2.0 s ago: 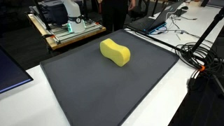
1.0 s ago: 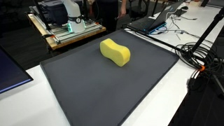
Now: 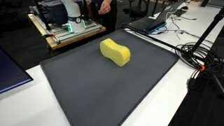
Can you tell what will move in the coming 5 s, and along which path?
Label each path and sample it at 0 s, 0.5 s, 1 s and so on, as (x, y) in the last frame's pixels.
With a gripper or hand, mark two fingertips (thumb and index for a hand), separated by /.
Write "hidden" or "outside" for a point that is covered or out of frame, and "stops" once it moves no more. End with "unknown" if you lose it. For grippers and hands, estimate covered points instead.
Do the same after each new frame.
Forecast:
thin wooden stick: hidden hidden (91, 5) (90, 6) (95, 7) (101, 8) (107, 8) (107, 8) (116, 13) (126, 23) (134, 30)
robot gripper: outside outside outside outside outside (100, 4)/(102, 4) (106, 4)/(108, 4) (106, 4)/(108, 4) (115, 8)/(117, 8) (126, 18)/(128, 18) (135, 24)/(137, 25)
hand on the left: (89, 2)/(87, 4) (89, 3)/(88, 5) (90, 3)/(88, 6) (89, 2)/(88, 3) (92, 2)/(92, 4) (96, 3)/(97, 5) (99, 3)/(98, 6) (98, 1)/(97, 3) (99, 3)/(97, 5) (100, 4)/(98, 6) (103, 4)/(101, 6)
hand on the right: (100, 11)/(99, 14) (97, 9)/(96, 12) (94, 6)/(93, 9) (96, 9)/(95, 12) (107, 6)/(106, 9) (119, 3)/(119, 6) (123, 6)/(122, 9) (127, 6)/(127, 9) (122, 3)/(121, 7) (124, 4)/(125, 7) (125, 4)/(126, 8)

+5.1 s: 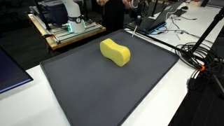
thin wooden stick: (135, 30) (137, 32) (139, 34) (144, 38) (147, 37) (147, 36) (137, 35) (128, 35) (118, 35) (111, 39) (109, 39)
robot gripper: (136, 25)/(138, 26) (138, 27)/(141, 28) (140, 29)/(143, 30) (146, 33)/(148, 34) (149, 32)/(151, 33) (148, 30)/(150, 31) (138, 30)/(140, 30) (127, 29)/(129, 30) (117, 30)/(119, 30) (110, 36)/(112, 37) (108, 36)/(110, 37)

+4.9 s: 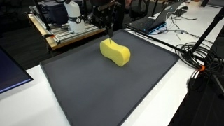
thin wooden stick: (110, 40) (100, 37) (90, 29) (82, 21) (81, 19) (86, 24) (96, 21) (100, 20) (105, 23) (110, 28) (111, 35)
robot gripper: (109, 37)/(111, 37) (97, 34)/(99, 34) (86, 26)/(88, 25) (80, 18)/(82, 17) (78, 16)/(80, 15) (84, 22)/(86, 21) (94, 18)/(96, 18) (98, 16)/(100, 16) (104, 19)/(106, 19) (108, 23)/(111, 23) (109, 30)/(112, 30)
hand on the right: (126, 5)/(126, 9) (127, 6)/(126, 9) (127, 6)/(126, 9) (127, 6)/(126, 9) outside outside outside (130, 2)/(129, 5) (131, 1)/(130, 3) (131, 2)/(131, 6) (131, 2)/(131, 5)

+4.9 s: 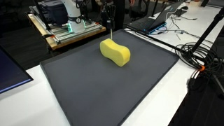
thin wooden stick: (111, 34) (110, 38) (109, 40) (108, 41) (108, 42) (110, 40) (112, 39) (113, 37) (115, 36) (116, 34) (119, 32)
robot gripper: (110, 29)/(112, 29) (109, 34)/(111, 34) (108, 36)/(111, 37) (108, 37)/(111, 37) (107, 38)/(110, 38) (109, 36)/(112, 37) (111, 35)/(114, 35) (113, 33)/(116, 34) (114, 32)/(116, 32) (115, 30)/(118, 30) (118, 27)/(120, 28)

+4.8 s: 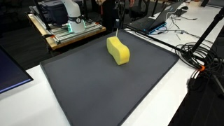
thin wooden stick: (117, 33) (121, 31) (125, 29) (126, 29) (128, 31) (134, 33) (141, 31) (144, 26) (138, 25) (137, 26) (130, 24)
robot gripper: (116, 28)/(118, 29) (121, 26)/(123, 26) (126, 24)/(128, 24) (127, 24)/(129, 25) (129, 26)/(131, 27) (135, 27)/(137, 28) (143, 26)/(145, 26) (146, 20)/(148, 21) (141, 19)/(143, 20) (139, 20)/(141, 21) (131, 19)/(133, 19)

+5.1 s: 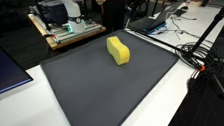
thin wooden stick: (127, 23) (122, 19) (119, 25) (116, 33) (110, 36) (106, 36) (105, 33) (104, 28) (102, 23) (102, 21) (109, 20)
robot gripper: (128, 18)/(131, 19) (122, 14)/(124, 14) (118, 21)/(120, 21) (114, 29)/(116, 29) (106, 33)/(109, 32) (103, 33)/(105, 32) (102, 31)/(104, 29) (100, 25)/(102, 24) (98, 20)/(101, 19) (99, 18)/(101, 17) (105, 16)/(107, 15)

